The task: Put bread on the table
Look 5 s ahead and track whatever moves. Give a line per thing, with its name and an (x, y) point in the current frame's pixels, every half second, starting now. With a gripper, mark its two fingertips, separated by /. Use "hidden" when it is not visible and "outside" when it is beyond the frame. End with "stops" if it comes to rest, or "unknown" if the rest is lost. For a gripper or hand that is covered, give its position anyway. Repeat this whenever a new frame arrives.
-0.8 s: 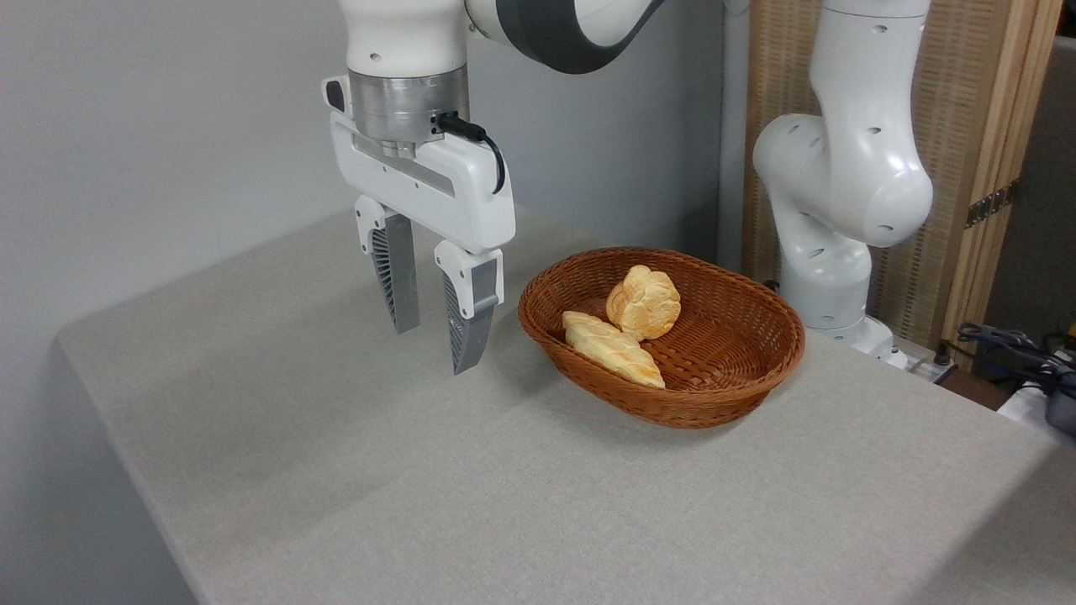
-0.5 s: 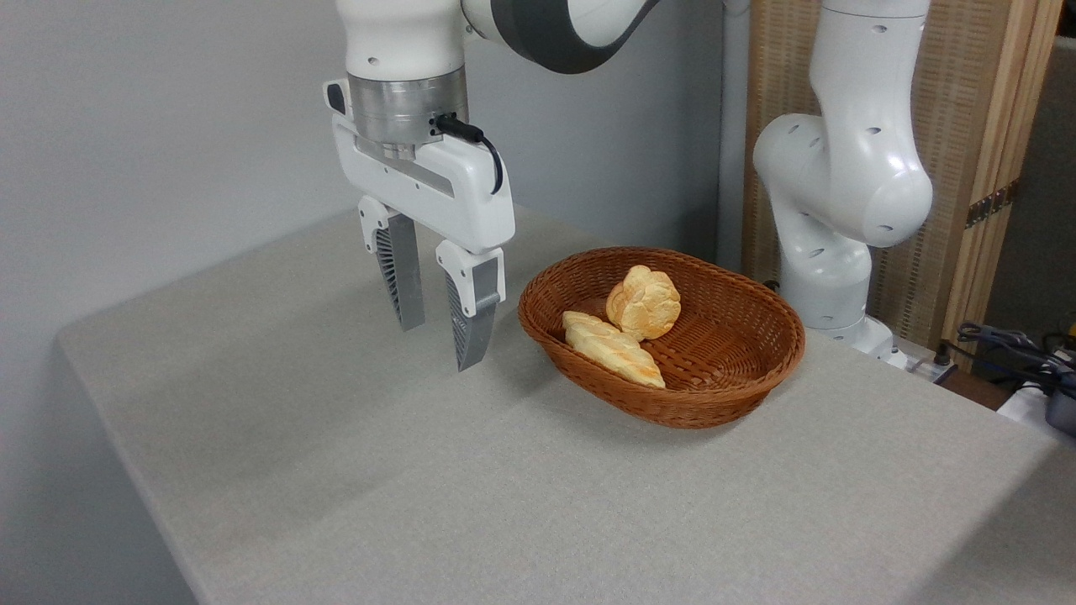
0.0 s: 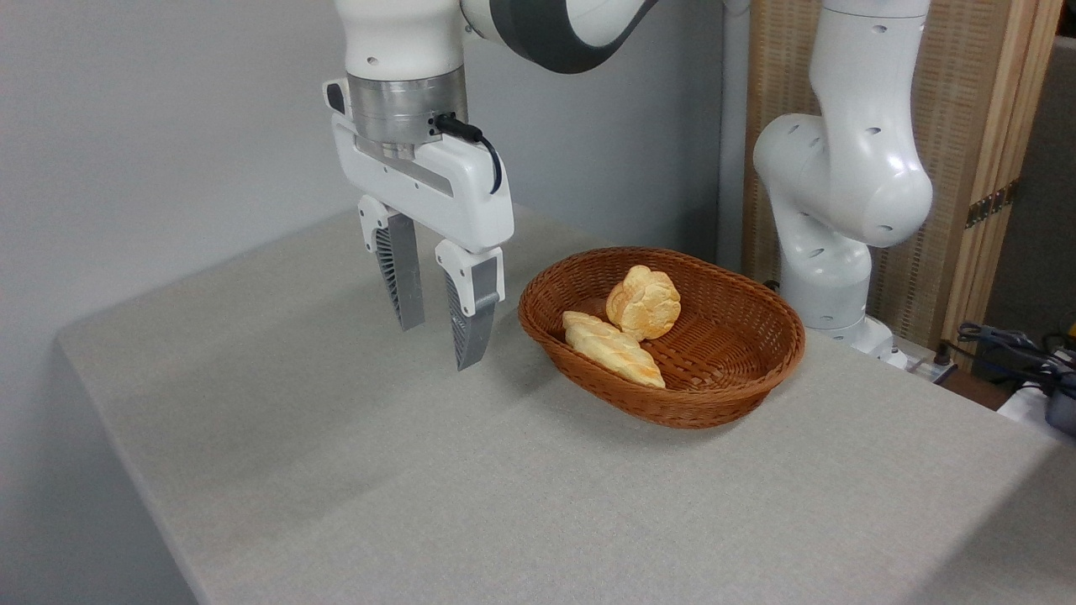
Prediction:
round golden bread roll: (644, 302) (644, 302) (644, 302) (644, 302) (644, 302) (644, 302) (644, 302) (644, 302) (644, 302) (605, 277) (499, 322)
robot gripper: (469, 366)/(412, 326) (483, 359)/(427, 320) (497, 351)/(441, 315) (541, 334)/(491, 300) (604, 311)/(563, 279) (642, 318)/(622, 286) (652, 321)/(639, 291) (650, 321)/(644, 292) (644, 314)/(642, 296) (605, 286)/(599, 267) (502, 329)/(487, 310)

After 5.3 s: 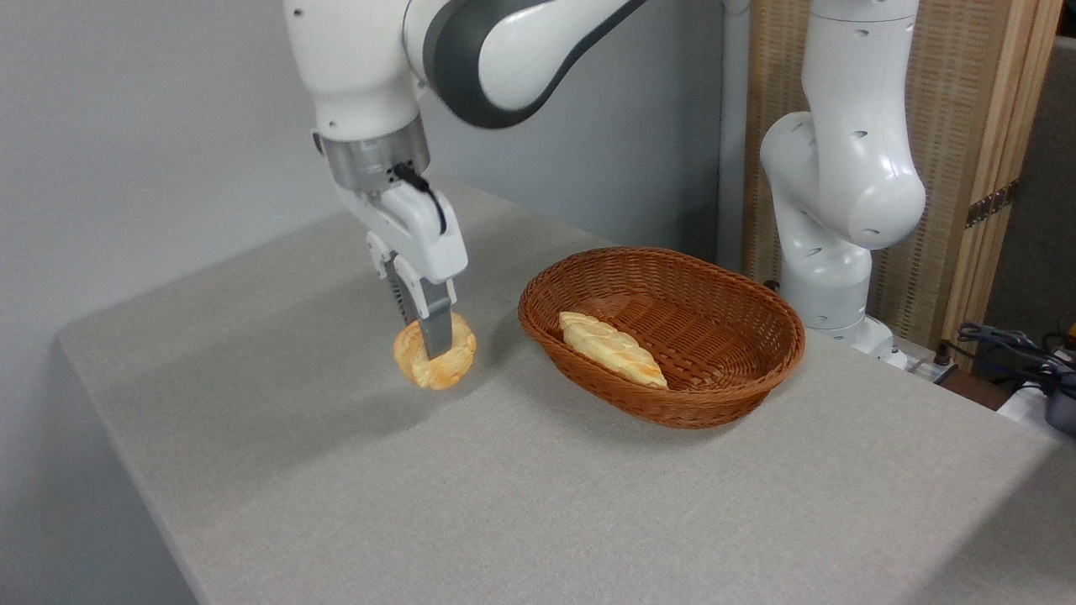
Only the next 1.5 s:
round golden bread roll: (435, 350) (426, 372) (414, 392) (412, 392)
robot gripper: (441, 355)/(420, 336) (434, 376)/(411, 353) (434, 383)/(397, 344) (431, 373)/(379, 333)

